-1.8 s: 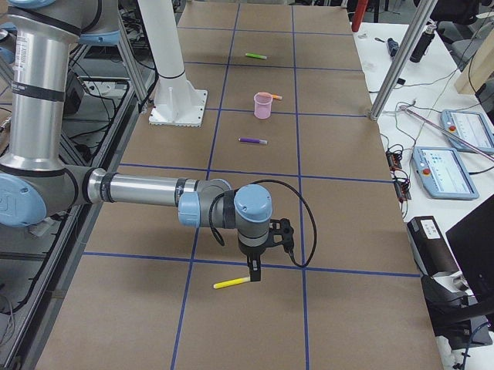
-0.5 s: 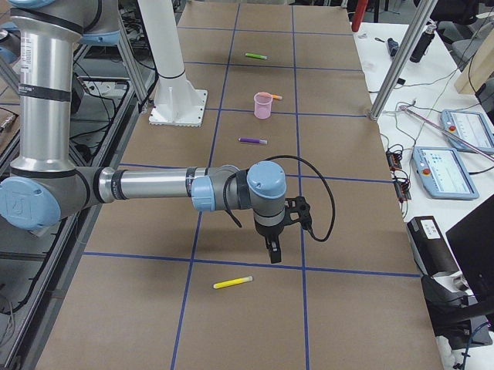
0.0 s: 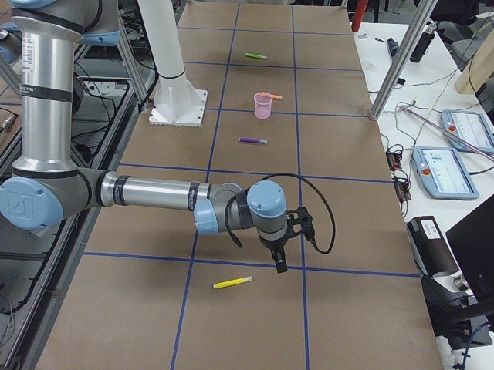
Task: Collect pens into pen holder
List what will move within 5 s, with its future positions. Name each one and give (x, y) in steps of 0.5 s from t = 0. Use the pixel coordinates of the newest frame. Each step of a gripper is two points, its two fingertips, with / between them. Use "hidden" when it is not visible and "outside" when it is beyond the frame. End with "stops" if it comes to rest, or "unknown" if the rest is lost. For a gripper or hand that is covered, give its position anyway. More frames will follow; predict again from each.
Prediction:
yellow pen: (232, 282) (232, 282) (232, 282) (232, 282) (232, 282) (235, 278) (253, 249) (272, 221) (287, 189) (284, 141) (281, 108)
robot's left gripper: outside outside outside outside outside outside outside outside outside outside outside/(279, 3)
robot's right gripper: (274, 240)/(281, 267) (265, 253)/(269, 279) (244, 264)/(247, 288) (239, 271)/(241, 288) (238, 275)/(240, 286) (237, 277)/(239, 287) (240, 278)/(240, 282) (266, 245)/(267, 249) (293, 181)/(295, 184) (292, 128)/(293, 132) (283, 100)/(284, 103)

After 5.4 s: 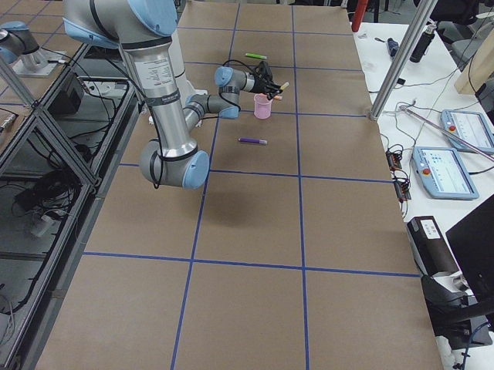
yellow pen: (279, 91) (273, 96) (268, 100) (264, 103) (263, 104) (263, 104) hidden hidden hidden hidden hidden
robot's left gripper: outside/(278, 4) (287, 1)/(278, 6) (287, 1)/(278, 6) (287, 3)/(279, 7) (283, 21)/(278, 27) (271, 44)/(267, 51) (266, 51)/(262, 57) (264, 55)/(262, 58) stops
robot's right gripper: (281, 89)/(282, 91) (272, 89)/(273, 92) (268, 88)/(270, 94) (272, 80)/(277, 94) (289, 92)/(292, 107) (301, 111)/(303, 127) (309, 123)/(313, 141) stops

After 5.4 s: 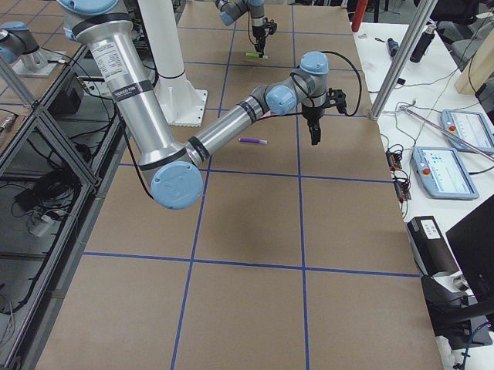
green pen: (257, 55) (262, 63) (267, 71) (270, 78) (268, 85) (266, 89) hidden hidden hidden hidden hidden
robot's left gripper: (262, 57)/(261, 58) (278, 60)/(277, 61) (279, 65)/(277, 66) (274, 77)/(272, 77) (269, 85)/(267, 85) (271, 87)/(268, 87) (275, 86)/(264, 87) (276, 80)/(262, 82) (278, 57)/(268, 62) (282, 37)/(275, 43) (282, 35)/(275, 41)
robot's right gripper: (310, 126)/(314, 144) (309, 130)/(313, 148) (308, 131)/(313, 149) (309, 130)/(313, 148) (309, 130)/(313, 148) (309, 130)/(313, 148) (309, 130)/(313, 147) (307, 128)/(310, 146) (297, 121)/(297, 138) (278, 122)/(275, 137) (260, 130)/(257, 144)

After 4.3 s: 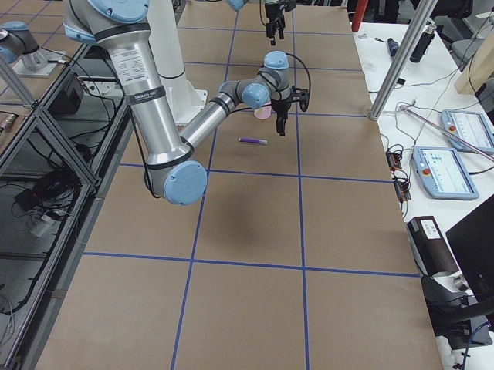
purple pen: (253, 140) (253, 140) (253, 140) (253, 140) (253, 140) (253, 141) (258, 137) (265, 130) (272, 111) (275, 95) (272, 96)
robot's right gripper: (286, 120)/(284, 135) (265, 127)/(262, 141) (255, 134)/(252, 146) (252, 138)/(251, 148) (252, 139)/(252, 145) (252, 140)/(252, 146) (252, 141)/(252, 143) (260, 133)/(260, 135) (277, 110)/(277, 112) (274, 96)/(275, 98) (271, 93)/(271, 95)

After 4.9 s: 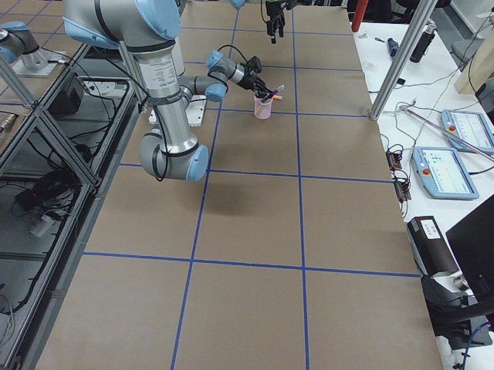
purple pen: (272, 95) (269, 99) (266, 102) (265, 104) (264, 105) (264, 105) hidden hidden hidden hidden hidden
robot's left gripper: (281, 38)/(274, 44) (282, 39)/(274, 44) (282, 39)/(275, 45) (282, 39)/(274, 45) (277, 48)/(269, 54) (271, 60)/(265, 67) (274, 77)/(269, 87) (278, 88)/(274, 97) (280, 95)/(277, 101) stops
robot's right gripper: (272, 94)/(272, 97) (271, 90)/(271, 92) (271, 90)/(272, 92) (268, 85)/(271, 93) (278, 78)/(282, 91) (296, 95)/(298, 109) (306, 116)/(309, 132) (307, 123)/(310, 140) stops

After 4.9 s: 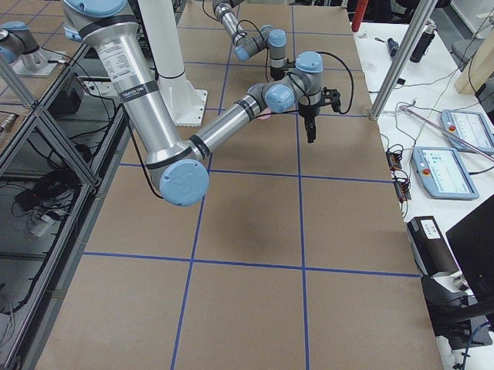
robot's left gripper: (279, 95)/(277, 98) (278, 96)/(276, 99) (278, 96)/(276, 99) (277, 96)/(276, 99) (276, 97)/(275, 100) (276, 98)/(275, 99) (285, 88)/(284, 89) (288, 81)/(286, 82) (282, 87)/(279, 87) (271, 93)/(268, 93) (268, 93)/(265, 92)

